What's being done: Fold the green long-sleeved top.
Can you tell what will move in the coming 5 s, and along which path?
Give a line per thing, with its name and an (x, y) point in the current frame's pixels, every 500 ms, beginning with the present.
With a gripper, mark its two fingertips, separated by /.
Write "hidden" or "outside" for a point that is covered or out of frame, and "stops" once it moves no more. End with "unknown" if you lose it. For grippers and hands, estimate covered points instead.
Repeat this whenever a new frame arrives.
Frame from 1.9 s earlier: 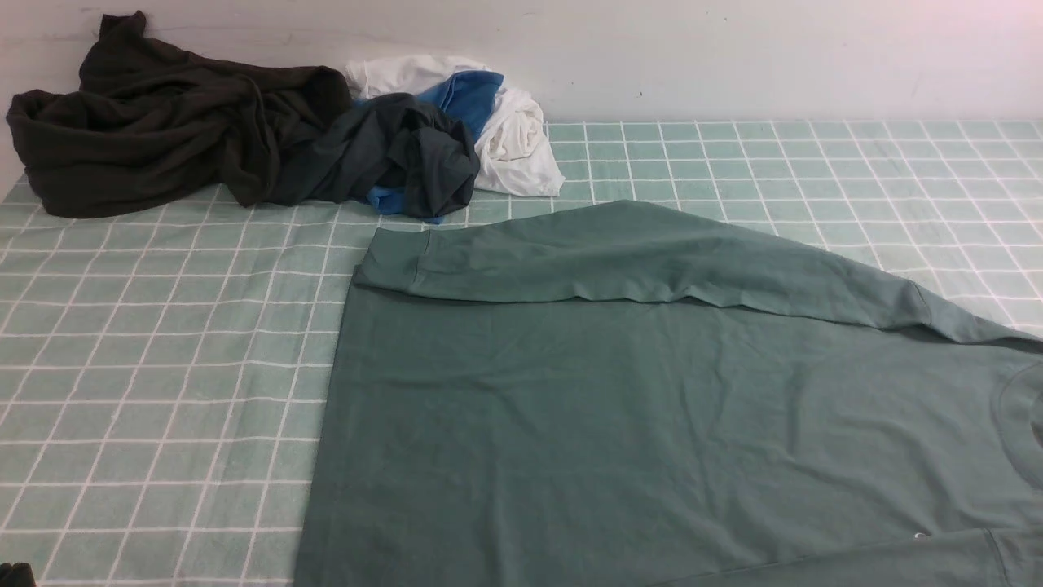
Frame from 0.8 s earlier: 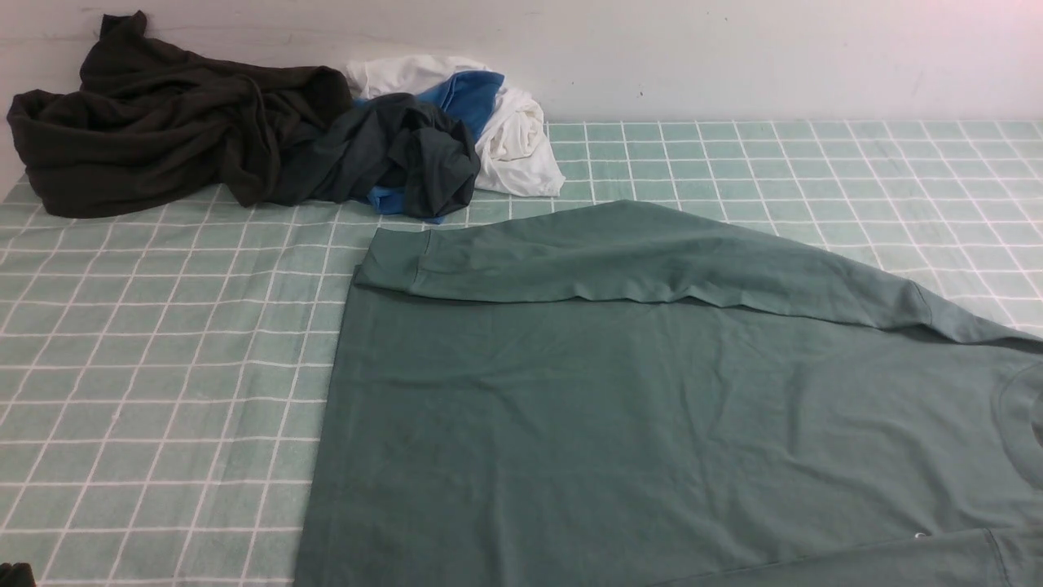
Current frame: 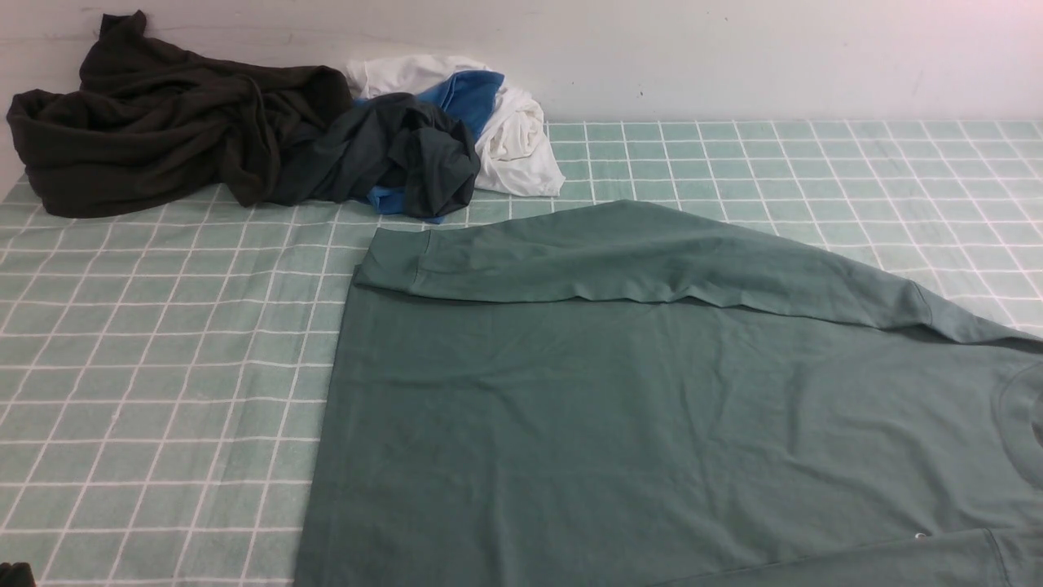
robot's left gripper: outside (90, 565)/(90, 565) (55, 529)/(55, 529) (33, 511)/(33, 511) outside outside outside outside outside outside (363, 429)/(364, 430)
robot's right gripper: outside outside outside outside (1031, 560)/(1031, 560) outside outside outside (992, 556)/outside (1016, 585)/(1024, 585) outside

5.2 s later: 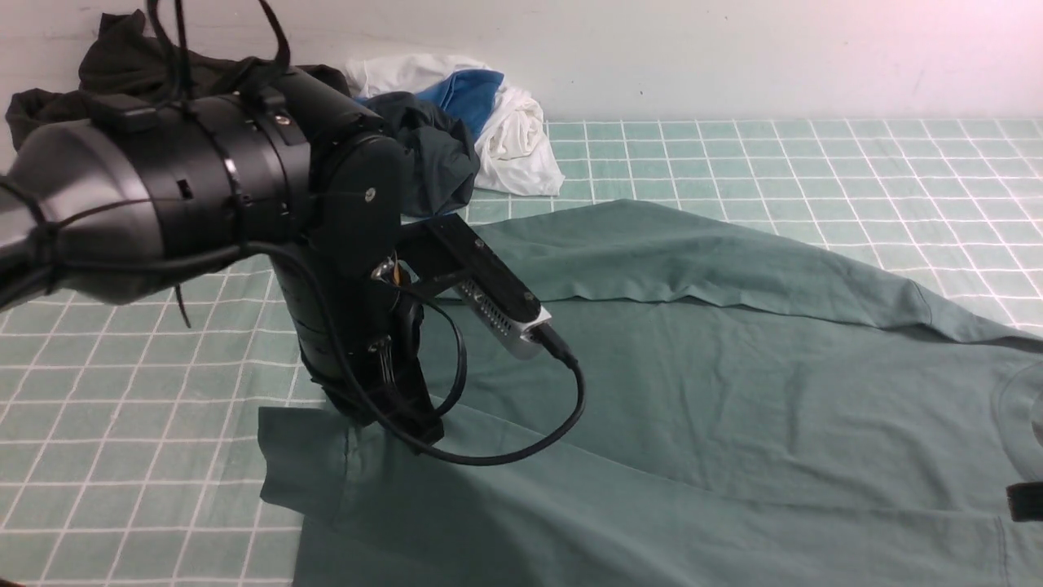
green long-sleeved top: (665, 434) (667, 434) (668, 434) (668, 434) (668, 434) (666, 441) (662, 453) stops
robot's left gripper: (371, 412)/(371, 413) (378, 342)/(399, 364) (317, 251)/(363, 264) (369, 253)/(404, 257) (405, 225)/(407, 225) (363, 260)/(366, 261) (266, 541)/(282, 545) outside outside outside outside
robot's right gripper: outside outside (1034, 488)/(1041, 489) (1010, 477)/(1017, 478) (975, 474)/(981, 476) (911, 460)/(917, 461) (894, 478)/(900, 478) (837, 554)/(840, 552) outside (880, 583)/(880, 582) (883, 577)/(884, 576)

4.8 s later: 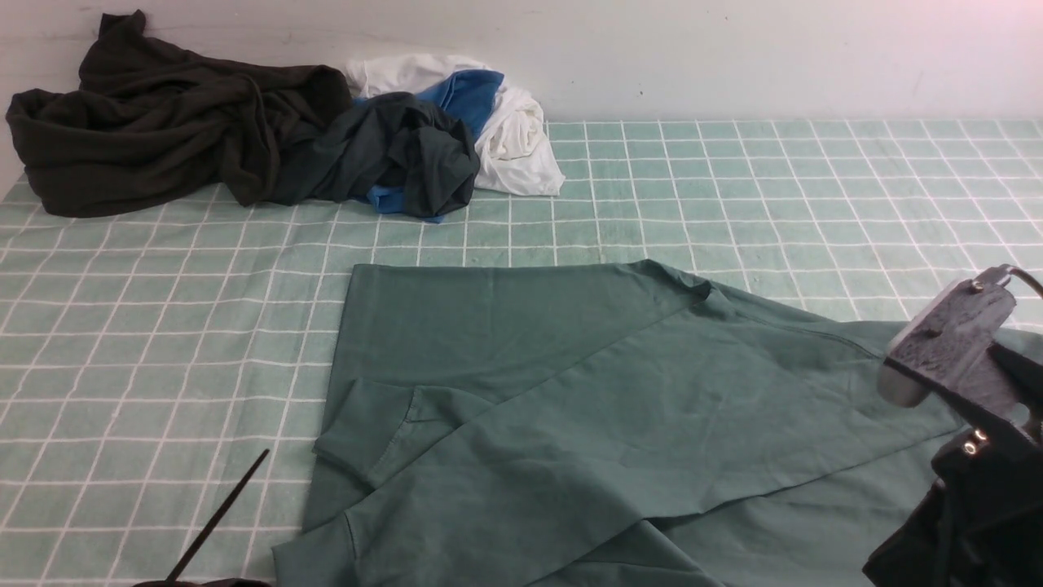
green long-sleeved top: (662, 457) (662, 457) (662, 457) (653, 459) (636, 466) (632, 468) (632, 468) (632, 468) (627, 459) (598, 413) (593, 386)
robot's left gripper: outside outside outside outside outside outside outside outside outside (165, 439)/(167, 441) (258, 238)/(261, 240)
robot's right gripper: (883, 577)/(884, 576) (886, 581)/(886, 580) (887, 580)/(888, 580) outside outside outside outside outside outside (906, 416)/(906, 413) (801, 284)/(803, 281)

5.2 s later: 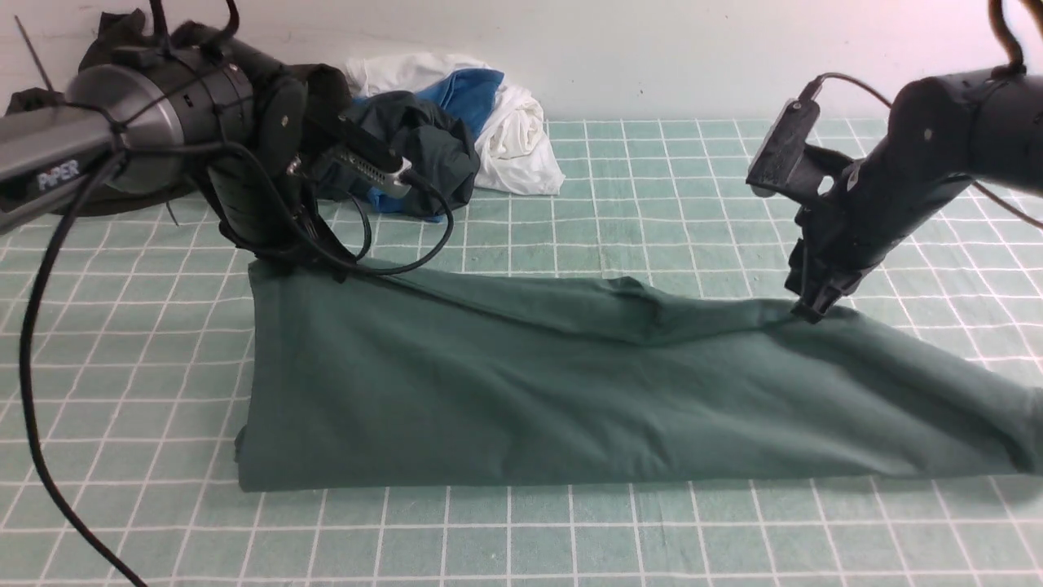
robot's left gripper: (279, 253)/(289, 260) (256, 210)/(304, 227) (346, 330)/(346, 330) (302, 280)/(302, 280) (294, 300)/(294, 300) (326, 481)/(326, 481) (312, 480)/(312, 480) (313, 481)/(313, 481) (312, 480)/(312, 480) (285, 363)/(285, 363) (154, 277)/(155, 277)
robot's right gripper: (793, 290)/(799, 278) (841, 279)/(881, 260) (671, 328)/(691, 320) (643, 355)/(662, 346) (788, 206)/(811, 197) (924, 335)/(952, 328) (1032, 421)/outside (1029, 410)/outside (1006, 427)/outside outside (730, 133)/(735, 130)

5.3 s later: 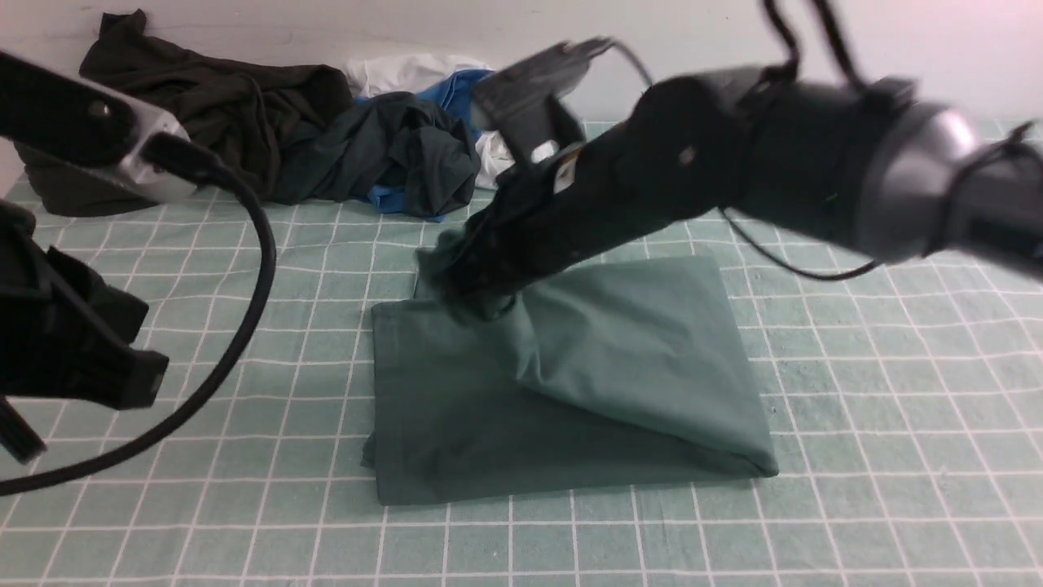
robot's left gripper: (122, 316)/(122, 316) (78, 452)/(79, 452) outside outside stops
robot's right gripper: (468, 262)/(480, 255) (478, 302)/(543, 266) (442, 458)/(492, 413) (519, 305)/(568, 266) (820, 363)/(821, 363) (957, 385)/(957, 385) (938, 390)/(938, 390) outside outside outside outside

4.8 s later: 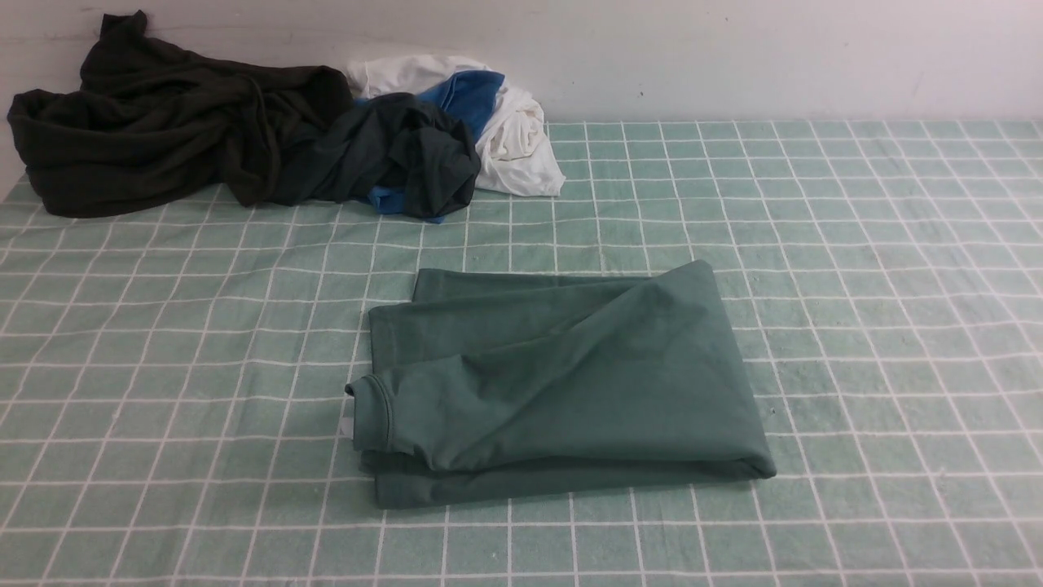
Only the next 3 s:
robot's left gripper: outside outside outside (24, 585)/(24, 585) stops

